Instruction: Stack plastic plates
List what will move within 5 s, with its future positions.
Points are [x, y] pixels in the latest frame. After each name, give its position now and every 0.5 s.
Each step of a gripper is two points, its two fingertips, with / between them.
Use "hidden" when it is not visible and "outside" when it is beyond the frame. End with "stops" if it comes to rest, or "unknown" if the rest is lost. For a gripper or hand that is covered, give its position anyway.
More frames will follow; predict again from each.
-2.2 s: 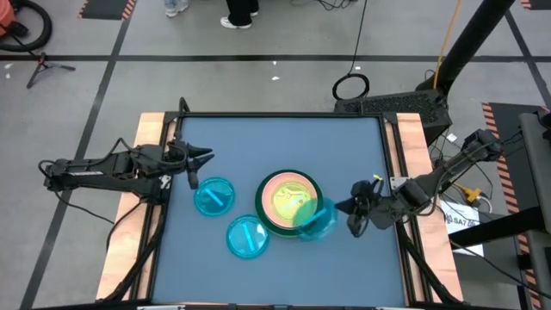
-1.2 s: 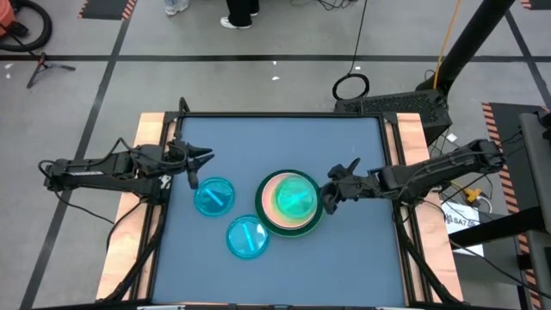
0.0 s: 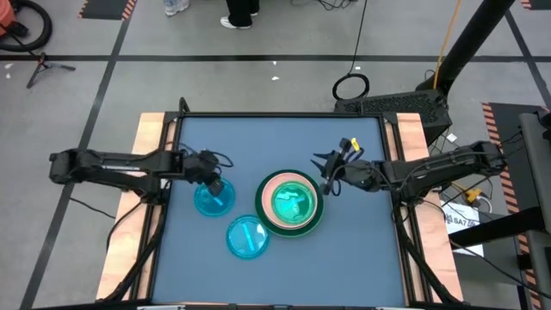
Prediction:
translucent blue plate: [214, 196] [214, 196] [214, 196] [214, 196] [217, 196] [218, 196] [220, 193] [223, 188] stops
robot's left gripper: [218, 175]/[221, 178] [224, 178]/[224, 182] [223, 173]/[224, 182] [223, 175]/[223, 184] [222, 178]/[222, 182] [219, 179]/[219, 180] [218, 173]/[218, 174] [224, 159]/[224, 161] [234, 172]/[234, 174] [225, 204]/[225, 206] [225, 209]/[225, 211]

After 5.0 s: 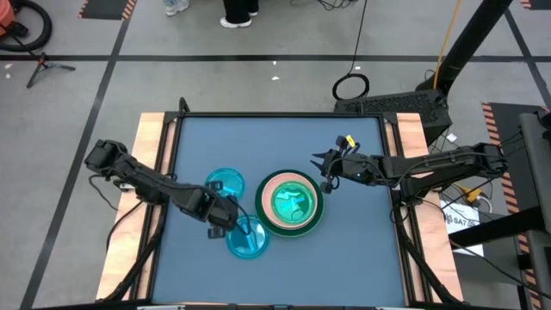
translucent blue plate: [224, 187] [224, 187] [224, 187] [224, 187] [222, 186] [222, 184] [235, 180] [254, 178] [272, 185] [285, 195] [290, 199]
robot's left gripper: [225, 209]/[225, 211] [224, 203]/[224, 211] [221, 204]/[223, 212] [221, 202]/[222, 210] [221, 204]/[221, 206] [221, 203]/[221, 203] [231, 197]/[231, 197] [249, 196]/[249, 196] [262, 205]/[262, 205] [271, 210]/[271, 210] [273, 208]/[271, 211]

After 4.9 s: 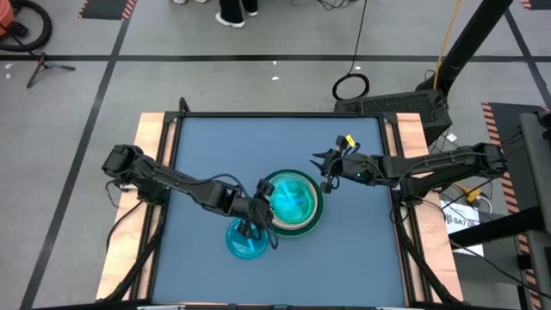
robot's left gripper: [273, 208]/[272, 211] [259, 206]/[258, 209] [246, 209]/[246, 213] [242, 214]/[242, 218] [240, 215]/[240, 218] [239, 213]/[240, 216] [236, 214]/[238, 217] [237, 211]/[241, 218] [236, 213]/[240, 220] [234, 217]/[238, 224] [234, 218]/[238, 224]

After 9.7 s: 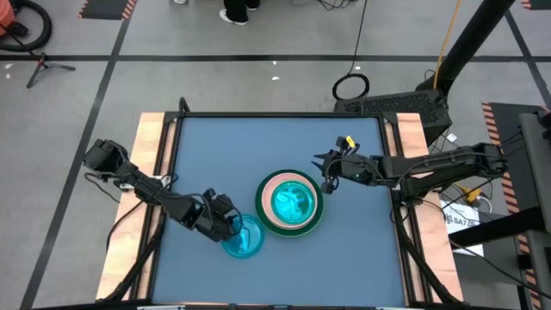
translucent blue plate: [243, 236] [243, 236] [243, 236] [243, 236] [243, 236] [241, 235] [239, 229] [243, 223] [262, 200] [277, 189] [283, 191]
robot's left gripper: [233, 207]/[237, 216] [232, 210]/[237, 219] [233, 212]/[237, 221] [233, 214]/[236, 221] [234, 217]/[235, 219] [233, 215]/[233, 215] [230, 210]/[230, 210] [233, 203]/[233, 203] [247, 175]/[247, 175] [263, 168]/[263, 168] [268, 173]/[268, 173]

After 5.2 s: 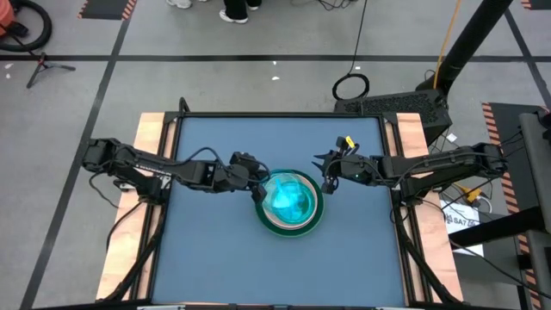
translucent blue plate: [284, 192] [284, 192] [284, 192] [285, 193] [288, 196] [293, 201] stops
robot's left gripper: [268, 173]/[268, 173] [268, 173]/[269, 174] [268, 173]/[269, 174] [268, 172]/[269, 173] [267, 169]/[269, 171] [265, 166]/[269, 172] [240, 141]/[243, 148] [219, 124]/[223, 131] [216, 150]/[218, 158] [210, 160]/[211, 167] [210, 169]/[210, 176]
robot's right gripper: [312, 162]/[314, 157] [312, 162]/[314, 157] [312, 162]/[314, 157] [312, 162]/[314, 157] [312, 162]/[314, 157] [312, 162]/[314, 157] [307, 159]/[309, 154] [306, 133]/[308, 128] [317, 148]/[318, 143] [345, 157]/[346, 151] [357, 153]/[358, 148]

